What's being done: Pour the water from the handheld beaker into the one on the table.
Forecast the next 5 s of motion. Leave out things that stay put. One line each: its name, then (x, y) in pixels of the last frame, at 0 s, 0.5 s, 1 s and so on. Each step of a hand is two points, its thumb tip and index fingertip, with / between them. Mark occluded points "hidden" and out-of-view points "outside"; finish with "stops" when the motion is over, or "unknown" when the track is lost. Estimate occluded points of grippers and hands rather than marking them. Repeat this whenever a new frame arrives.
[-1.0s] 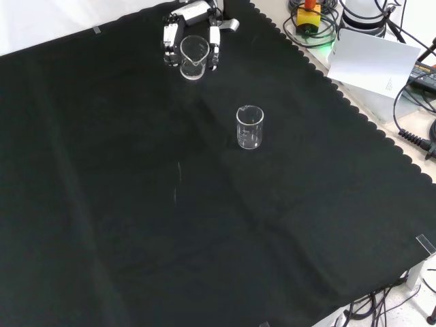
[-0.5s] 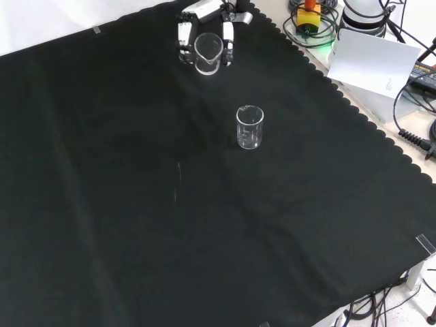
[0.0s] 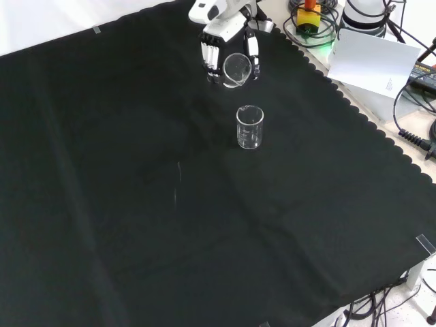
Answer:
clear glass beaker: (236, 71) (240, 76) (240, 82) (241, 84) (242, 86) (244, 86) (246, 83) (246, 81) (244, 83) (244, 86) (244, 87)
white and black robot hand: (255, 76)/(217, 80) (259, 82)/(221, 87) (259, 87)/(221, 92) (260, 87)/(223, 95) (261, 87)/(224, 96) (261, 87)/(226, 98) (264, 84)/(228, 94) (265, 82)/(228, 92) (262, 83)/(226, 94) (262, 86)/(225, 98) (263, 87)/(226, 99)

